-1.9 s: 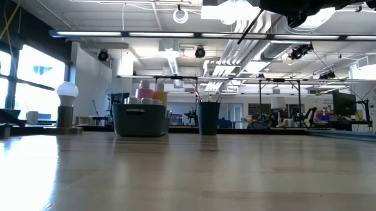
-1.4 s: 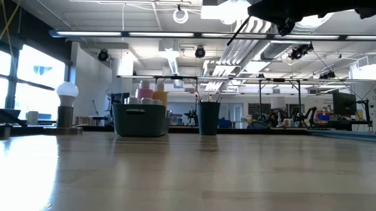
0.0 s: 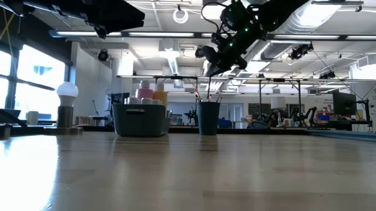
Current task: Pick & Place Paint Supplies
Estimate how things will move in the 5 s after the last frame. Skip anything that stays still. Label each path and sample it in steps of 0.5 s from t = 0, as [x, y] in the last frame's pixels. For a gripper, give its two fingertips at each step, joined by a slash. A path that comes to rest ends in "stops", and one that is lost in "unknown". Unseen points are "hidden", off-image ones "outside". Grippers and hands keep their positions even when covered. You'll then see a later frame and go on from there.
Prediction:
thin paintbrush: [209, 88] [208, 103] [207, 113] stops
robot's left gripper: [145, 22]/[146, 15] [145, 19]/[147, 13] [145, 20]/[147, 13] [145, 20]/[146, 14] [145, 22]/[146, 16] [145, 23]/[146, 18] [144, 23]/[146, 18] [144, 25]/[146, 19] [144, 28]/[145, 24] stops
robot's right gripper: [208, 75]/[208, 75] [206, 87]/[207, 87] [206, 100]/[207, 100] [204, 99]/[207, 99] [201, 98]/[205, 99] [200, 88]/[204, 89] [204, 44]/[208, 47] [217, 14]/[219, 18] [246, 20]/[246, 20] [282, 20]/[282, 20] [291, 16]/[291, 16]

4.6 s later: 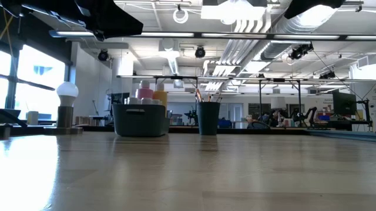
robot's left gripper: [143, 30]/[144, 25] [143, 30]/[144, 25] [141, 36]/[143, 31] [129, 25]/[135, 27] [137, 22]/[142, 25] [158, 41]/[157, 39] [156, 48]/[155, 46] [156, 47]/[156, 46] [155, 50]/[156, 49] stops
robot's right gripper: [287, 18]/[287, 18] [287, 16]/[287, 16] [278, 49]/[278, 49] [259, 54]/[259, 54] [247, 47]/[247, 47] [250, 44]/[250, 44] [287, 43]/[287, 43] outside outside outside outside

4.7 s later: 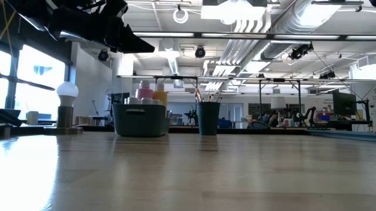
robot's left gripper: [155, 50]/[156, 49] [155, 50]/[156, 49] [155, 50]/[156, 49] [155, 50]/[156, 49] [155, 50]/[155, 49] [155, 50]/[155, 49] [155, 50]/[155, 49] [150, 56]/[152, 56] [134, 90]/[132, 91] [134, 105]/[133, 109] [138, 111]/[136, 115]
robot's right gripper: outside outside outside outside outside outside outside [292, 47]/[300, 51] [276, 55]/[285, 56] stops

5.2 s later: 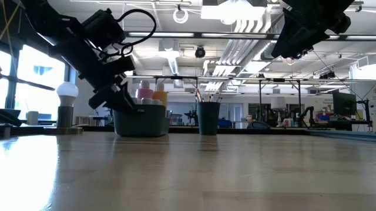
dark green basket of paint bottles: [140, 120] [140, 120] [139, 120] [138, 120] [137, 120] [135, 119] [132, 119] [128, 118] [122, 117] stops
robot's left gripper: [138, 110]/[137, 115] [138, 111]/[138, 112] [138, 113]/[138, 113] [136, 116]/[136, 116] [130, 120]/[130, 120] [125, 121]/[125, 121] [118, 120]/[118, 120] [116, 111]/[116, 111] [109, 110]/[109, 110] stops

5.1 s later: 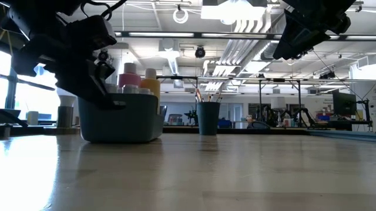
robot's left gripper: [111, 110]/[109, 110] [114, 109]/[109, 110] [121, 102]/[116, 102] [141, 76]/[136, 76] [146, 24]/[142, 22] [97, 19]/[92, 16] [78, 26]/[72, 24] [82, 22]/[77, 19] stops
robot's right gripper: [276, 58]/[284, 58] [276, 58]/[284, 58] [276, 58]/[284, 58] [276, 58]/[284, 58] [277, 58]/[285, 59] [274, 57]/[283, 58] [275, 58]/[283, 59] [357, 80]/[357, 84] outside outside outside

